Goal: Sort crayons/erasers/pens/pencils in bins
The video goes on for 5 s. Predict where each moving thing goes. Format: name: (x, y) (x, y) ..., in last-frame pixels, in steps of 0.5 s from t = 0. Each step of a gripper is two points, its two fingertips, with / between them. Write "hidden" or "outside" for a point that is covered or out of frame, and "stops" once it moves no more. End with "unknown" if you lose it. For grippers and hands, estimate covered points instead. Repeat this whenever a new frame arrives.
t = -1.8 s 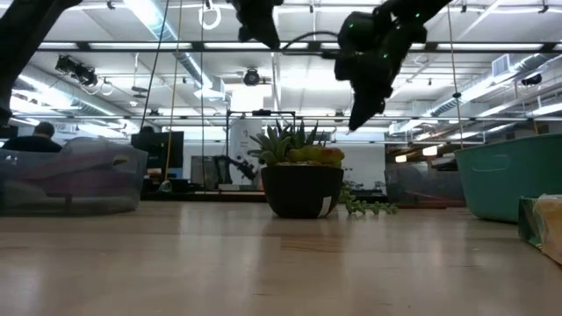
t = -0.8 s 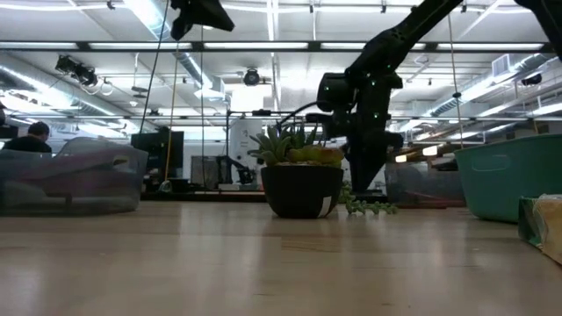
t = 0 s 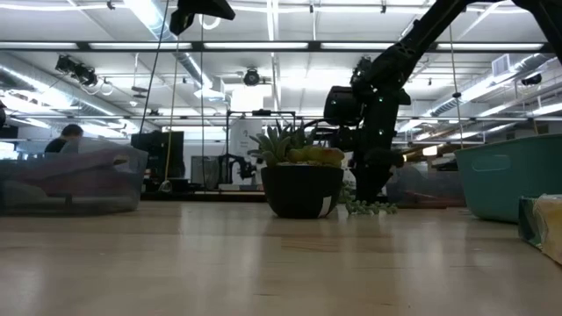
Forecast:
thin red pencil: (413, 206) (413, 206) (420, 207) (425, 208) (429, 208) (429, 208) (429, 208) (429, 208) (429, 208) (427, 207) (426, 205)
robot's left gripper: (234, 16)/(234, 15) (234, 12)/(235, 11) (234, 12)/(235, 10) (235, 6)/(235, 5) (234, 7)/(235, 5) (234, 7)/(235, 4) (232, 3)/(233, 1) (224, 20)/(225, 17) stops
robot's right gripper: (365, 211)/(361, 209) (371, 219)/(369, 218) (371, 222)/(370, 221) (369, 217)/(369, 217) (388, 187)/(388, 188) (412, 199)/(409, 199) (406, 202)/(402, 201) (413, 211)/(408, 210) (416, 223)/(414, 221) (410, 223)/(408, 221) (414, 213)/(412, 213)

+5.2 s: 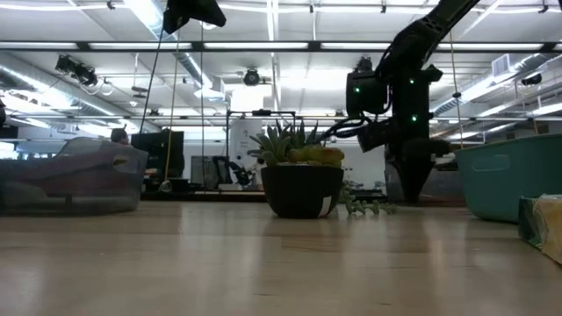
thin red pencil: (425, 204) (414, 160) (421, 146) (425, 152) (429, 172) (433, 195) stops
robot's right gripper: (413, 206)/(412, 205) (405, 168)/(404, 167) (422, 145)/(422, 145) (421, 153)/(420, 152) (424, 153)/(424, 152) (420, 153)/(422, 154) (457, 154)/(458, 159) (504, 170)/(515, 173) (503, 183)/(515, 183) (498, 208)/(519, 206) (425, 196)/(445, 202)

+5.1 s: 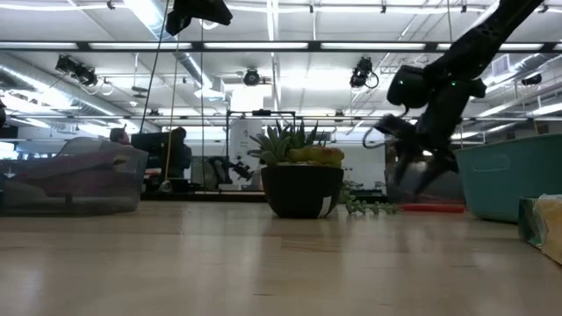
red-handled scissors: (423, 208) (421, 208) (421, 208) (421, 208) (421, 208) (421, 208) (422, 208) (422, 208) (388, 148) (334, 65) (311, 120)
teal plastic bin: (515, 179) (515, 179) (515, 179) (515, 179) (515, 179) (515, 179) (526, 179) stops
robot's left gripper: (230, 22)/(232, 17) (230, 22)/(232, 17) (230, 22)/(232, 17) (230, 22)/(232, 17) (230, 23)/(232, 18) (230, 23)/(232, 18) (231, 21)/(233, 17) (231, 19)/(233, 15) (231, 19)/(233, 14) (215, 6)/(216, 2) outside
robot's right gripper: (401, 187)/(420, 196) (374, 160)/(388, 173) (388, 147)/(389, 154) (415, 162)/(409, 164) (453, 191)/(444, 193) (441, 199)/(436, 197) (453, 216)/(447, 213) (448, 216)/(445, 215) (407, 159)/(406, 160) (355, 74)/(355, 80) (326, 44)/(326, 46)

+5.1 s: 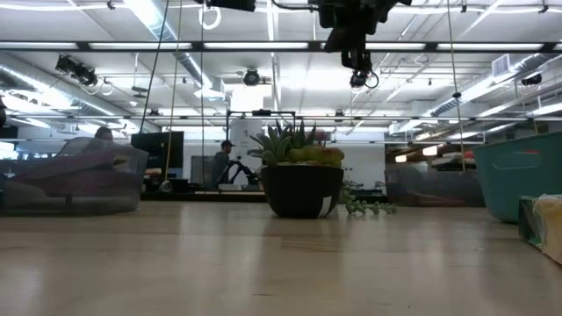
red-handled scissors: (307, 139) (334, 206) (334, 206) (334, 206) (334, 206) (334, 206) (339, 118) (314, 68) (310, 58) (308, 51) (310, 47)
robot's left gripper: outside/(254, 5) (247, 4)/(251, 11) (243, 13)/(251, 11) (239, 21)/(249, 14) (239, 22)/(250, 13) (238, 22)/(249, 14) (241, 17)/(251, 11) (268, 17)/(269, 24) (275, 31)/(272, 40) (263, 58)/(258, 62) (260, 58)/(260, 58)
robot's right gripper: (325, 48)/(325, 49) (341, 61)/(341, 65) (348, 144)/(347, 149) (356, 183)/(356, 185) (356, 217)/(357, 216) (361, 222)/(361, 221) (357, 133)/(357, 134) (335, 73)/(335, 76) (327, 63)/(328, 66) (327, 55)/(327, 58) (327, 54)/(328, 58)

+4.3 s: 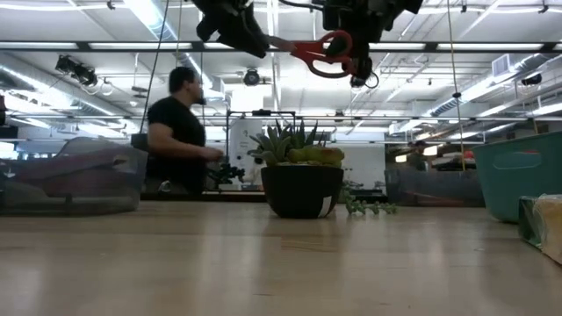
red-handled scissors: (307, 52) (309, 49) (311, 46) (316, 44) (311, 51) (227, 71) (140, 67) (84, 92) (66, 153) (63, 171) (60, 189)
robot's left gripper: (269, 46)/(265, 54) (259, 59)/(259, 59) (275, 39)/(275, 40) (282, 25)/(280, 28) (266, 46)/(266, 46) (199, 55)/(199, 55) (101, 9)/(101, 9) (17, 46)/(16, 46) (8, 125)/(4, 123) (21, 117)/(5, 104) (121, 6)/outside
robot's right gripper: (327, 56)/(328, 60) (327, 55)/(327, 58) (327, 52)/(328, 56) (334, 53)/(334, 57) (332, 53)/(332, 57) (331, 47)/(330, 63) (336, 49)/(334, 65) (337, 49)/(339, 66) (334, 48)/(340, 65) (346, 23)/(352, 45) outside/(480, 5)

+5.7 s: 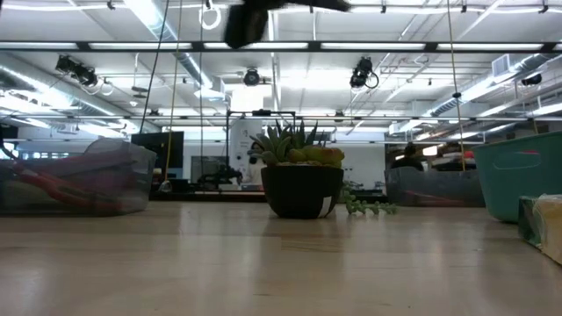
green and yellow crayon box: (543, 226) (543, 226) (543, 226) (543, 226) (543, 226) (543, 226) hidden (531, 233) stops
robot's left gripper: outside (440, 121)/(481, 79) (456, 125)/(499, 82) (511, 134)/outside (517, 156)/(560, 120) outside outside (509, 152)/(509, 152) (382, 23)/(386, 18) (479, 157)/outside (510, 242)/outside

